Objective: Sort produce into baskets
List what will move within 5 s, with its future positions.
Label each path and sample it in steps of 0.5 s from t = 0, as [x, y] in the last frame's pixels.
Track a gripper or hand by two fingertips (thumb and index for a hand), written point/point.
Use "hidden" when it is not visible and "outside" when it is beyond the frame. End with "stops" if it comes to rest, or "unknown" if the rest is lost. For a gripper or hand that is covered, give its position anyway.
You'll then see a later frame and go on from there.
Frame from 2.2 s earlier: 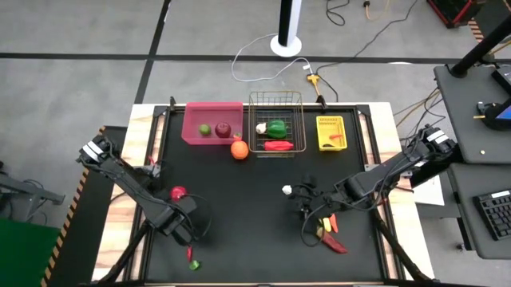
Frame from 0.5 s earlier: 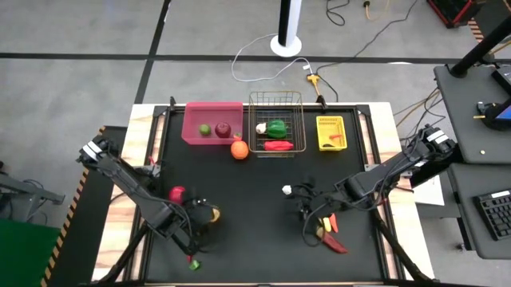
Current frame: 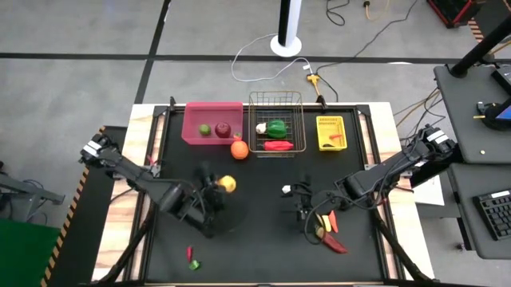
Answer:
yellow lemon: [227, 184] [221, 140] [201, 119] [194, 119] [193, 122] [193, 124] [193, 124] [195, 125] [198, 123] stops
left gripper: [224, 179]/[226, 190] [218, 135]/[225, 145] [198, 114]/[205, 123] [191, 114]/[199, 123] [190, 117]/[198, 125] [189, 119]/[198, 127] [188, 119]/[200, 129] [187, 117]/[204, 131] [201, 125]/[216, 143] [218, 136]/[231, 157] [225, 175]/[231, 197]
right gripper: [281, 194]/[280, 211] [280, 193]/[279, 209] [279, 192]/[279, 208] [279, 191]/[279, 207] [279, 191]/[279, 207] [279, 191]/[279, 207] [279, 191]/[279, 207] [279, 191]/[279, 207] [280, 188]/[281, 206] [282, 184]/[283, 203] [284, 183]/[286, 202]

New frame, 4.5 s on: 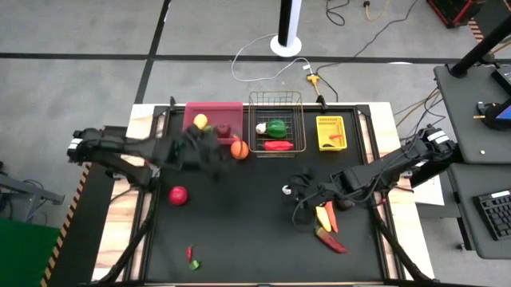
small white mushroom: [287, 190] [287, 190] [287, 190] [286, 190] [284, 189] [270, 160] [264, 138] [264, 138] [263, 141] [263, 141] [264, 137]
left gripper: [220, 137]/[232, 158] [226, 178]/[231, 200] [225, 182]/[230, 205] [224, 183]/[229, 206] [223, 183]/[227, 206] [217, 183]/[219, 207] stops
right gripper: [282, 184]/[283, 203] [284, 183]/[286, 202] [285, 183]/[287, 198] [284, 185]/[287, 197] [283, 185]/[285, 193] [270, 156]/[271, 165] [265, 134]/[265, 142] [264, 133]/[264, 143] [264, 132]/[263, 145] [269, 133]/[269, 149] [280, 137]/[280, 155]

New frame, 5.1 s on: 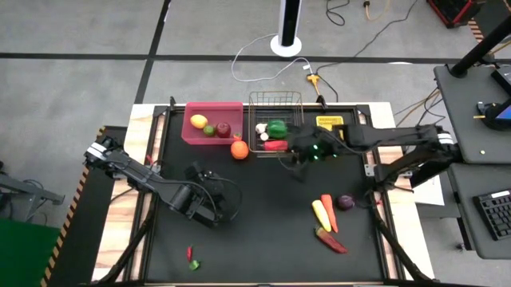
yellow corn cob: [322, 215] [322, 215] [322, 215] [322, 215] [322, 215] [322, 215] [322, 215] [321, 216] [295, 210] [271, 172] [267, 126]
left gripper: [218, 183]/[220, 207] [220, 183]/[221, 206] [223, 182]/[226, 206] [223, 182]/[227, 205] [223, 182]/[228, 205] [223, 181]/[228, 204] [223, 181]/[228, 204] [223, 181]/[228, 204] [223, 181]/[228, 204] [218, 182]/[222, 205] [207, 183]/[209, 207]
right gripper: [282, 138]/[281, 155] [294, 162]/[293, 180] [307, 193]/[303, 212] [317, 200]/[308, 216] [325, 207]/[313, 218] [326, 210]/[316, 218] [325, 211]/[317, 219] [324, 212]/[316, 219] [299, 206]/[291, 214] [273, 167]/[269, 177] [270, 121]/[268, 132]

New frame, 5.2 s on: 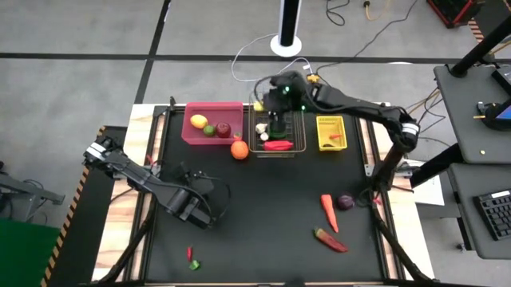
yellow corn cob: [267, 107] [273, 108] [283, 110] [282, 116] stops
left gripper: [202, 183]/[203, 208] [201, 183]/[202, 208] [201, 183]/[202, 208] [201, 183]/[202, 208] [201, 183]/[202, 208] [200, 185]/[196, 209] [198, 188]/[186, 209] [195, 190]/[177, 208] [191, 188]/[175, 206] [188, 187]/[172, 204] [187, 188]/[172, 204]
right gripper: [271, 102]/[270, 112] [275, 104]/[274, 114] [280, 105]/[280, 116] [281, 111]/[281, 121] [282, 106]/[281, 124] [288, 106]/[286, 124] [287, 123]/[286, 143] [287, 140]/[286, 160] stops
human hand on the right: outside [302, 279]/[304, 269] [308, 273]/[315, 265] [313, 272]/[320, 262] [318, 278]/[325, 269] outside outside outside outside outside outside

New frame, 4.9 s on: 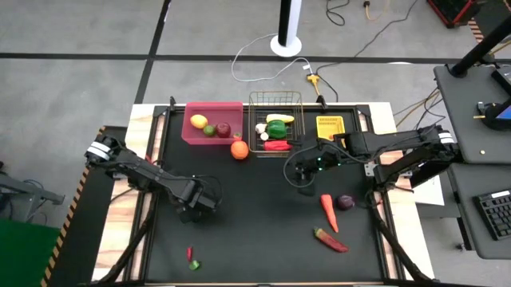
red tomato with green stem: hidden hidden hidden hidden [240, 197] [254, 201] [251, 205] [243, 209] [243, 212] [243, 215] [243, 216]
left gripper: [188, 187]/[172, 204] [185, 189]/[172, 203] [184, 190]/[173, 202] [201, 191]/[192, 204] [232, 188]/[229, 205] [250, 193]/[248, 209] [248, 195]/[244, 213] [241, 198]/[234, 215] [240, 201]/[234, 218] [240, 205]/[233, 221] [239, 206]/[233, 222]
right gripper: [287, 143]/[286, 163] [287, 143]/[286, 163] [287, 143]/[286, 163] [287, 143]/[286, 165] [276, 180]/[277, 200] [276, 195]/[277, 210] [277, 199]/[276, 214] [276, 203]/[273, 219] [268, 203]/[265, 223] [260, 203]/[256, 226] [253, 204]/[252, 227]

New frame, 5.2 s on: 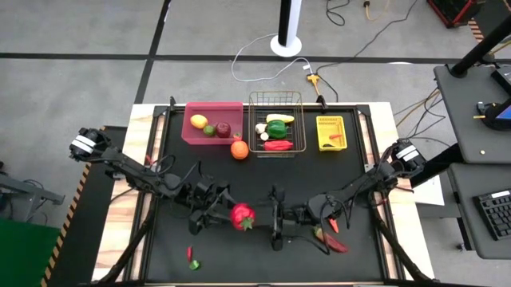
red tomato with green stem: [243, 216] [243, 216] [255, 210] [267, 205] [267, 204] [267, 203] [267, 203] [267, 203] [265, 198] [252, 177] [238, 155]
left gripper: [239, 206]/[233, 222] [240, 205]/[232, 222] [246, 199]/[242, 219] [252, 192]/[251, 216] [256, 192]/[256, 215] [260, 191]/[260, 215] [264, 191]/[265, 214] [264, 192]/[265, 213] [261, 189]/[262, 209] [247, 169]/[251, 187] [233, 148]/[239, 165]
right gripper: [252, 204]/[251, 227] [250, 206]/[250, 226] [261, 199]/[262, 222] [272, 193]/[274, 217] [271, 192]/[273, 216] [271, 192]/[272, 215] [270, 191]/[271, 214] [271, 191]/[272, 215] [271, 190]/[273, 215] [275, 188]/[277, 215] [278, 186]/[282, 214]

